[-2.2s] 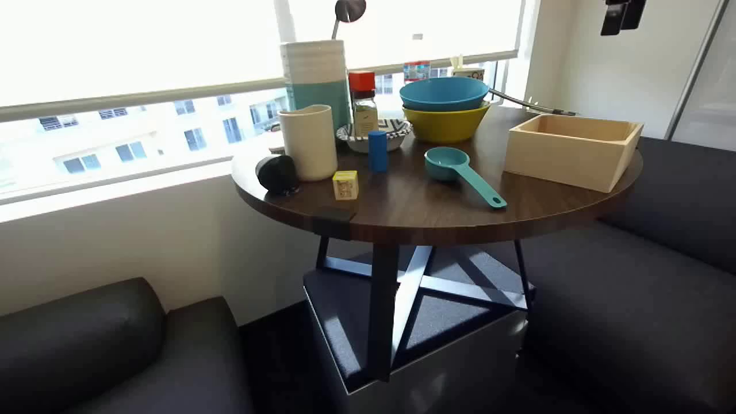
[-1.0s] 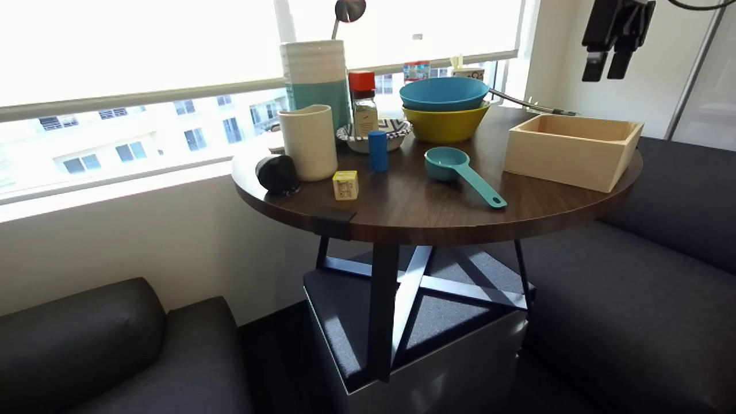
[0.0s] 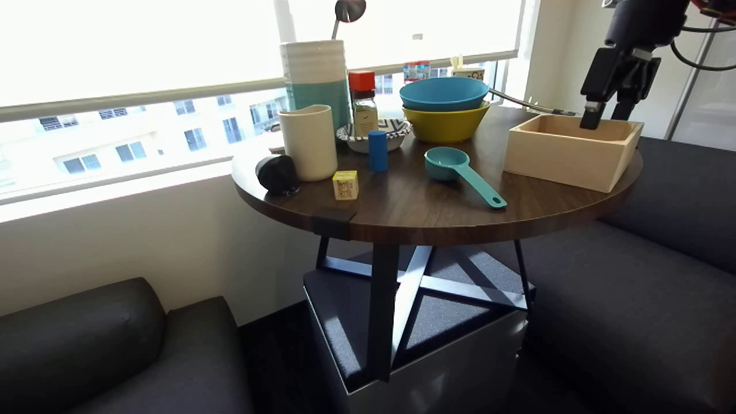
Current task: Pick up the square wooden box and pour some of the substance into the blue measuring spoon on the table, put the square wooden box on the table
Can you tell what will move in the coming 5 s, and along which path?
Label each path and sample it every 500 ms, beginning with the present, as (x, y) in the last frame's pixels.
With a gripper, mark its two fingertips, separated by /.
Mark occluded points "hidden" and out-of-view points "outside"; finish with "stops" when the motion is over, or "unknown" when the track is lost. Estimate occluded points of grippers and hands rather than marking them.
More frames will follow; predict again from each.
square wooden box: (574, 151) (574, 151) (574, 151) (563, 140) (564, 131) (565, 120) (561, 109) (542, 110) (538, 97) (533, 85) (521, 78)
gripper: (615, 128)/(589, 129) (615, 142)/(589, 143) (604, 152)/(592, 152) (596, 152)/(594, 152) (594, 148)/(592, 148) (604, 124)/(601, 125) (598, 101)/(596, 103) (577, 97)/(575, 99) (571, 90)/(570, 92) (554, 57)/(554, 60) (535, 45)/(535, 48)

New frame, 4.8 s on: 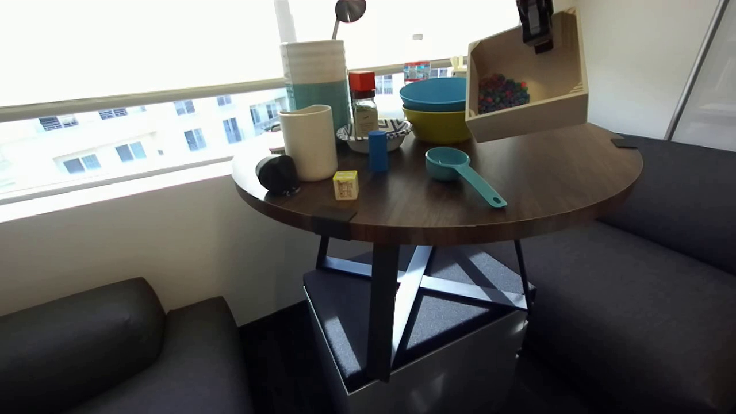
square wooden box: (528, 77) (518, 76) (517, 71) (514, 70) (509, 72) (504, 74) (496, 75) (488, 76) (480, 75) stops
gripper: (545, 44)/(545, 48) (532, 47)/(532, 50) (523, 36)/(523, 40) (523, 26)/(524, 30) (519, 31)/(520, 35) (513, 32)/(514, 36) (503, 29)/(504, 33) (495, 29)/(496, 34) (485, 27)/(486, 31) (481, 25)/(482, 29) (478, 23)/(479, 27)

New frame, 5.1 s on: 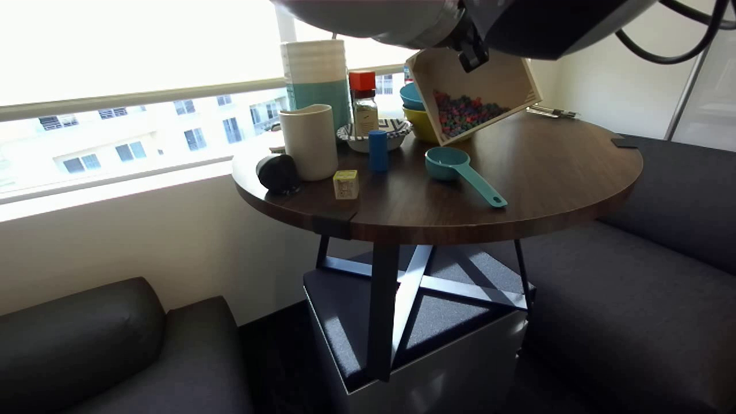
gripper: (477, 24)/(478, 28) (473, 25)/(474, 29) (468, 25)/(470, 29) (464, 20)/(466, 24) (466, 18)/(468, 22) (464, 19)/(466, 23) (466, 20)/(468, 24) (462, 14)/(464, 18) (468, 10)/(470, 14) (469, 10)/(471, 14) (461, 18)/(463, 22)

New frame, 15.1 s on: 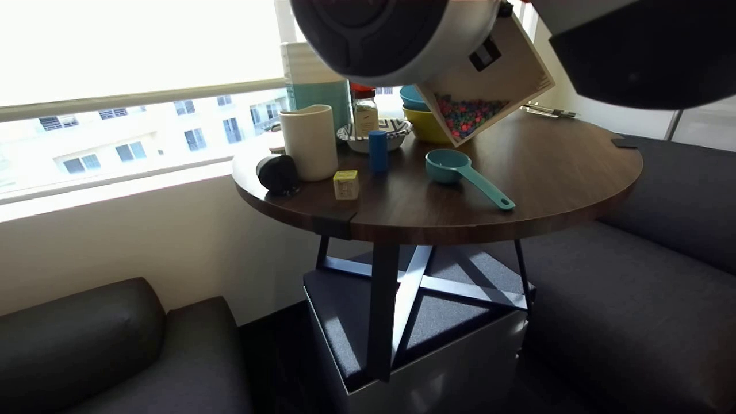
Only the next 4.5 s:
square wooden box: (484, 71) (480, 70) (479, 70) (478, 69) (477, 70) (477, 71) (484, 63) (491, 54) (502, 51) (524, 66)
gripper: (467, 13)/(469, 17) (463, 13)/(465, 17) (464, 10)/(466, 14) (461, 12)/(464, 16) (461, 12)/(463, 16) (460, 13)/(462, 17) (462, 11)/(464, 15) (468, 3)/(470, 7) outside/(501, 4) (534, 22)/(534, 26)

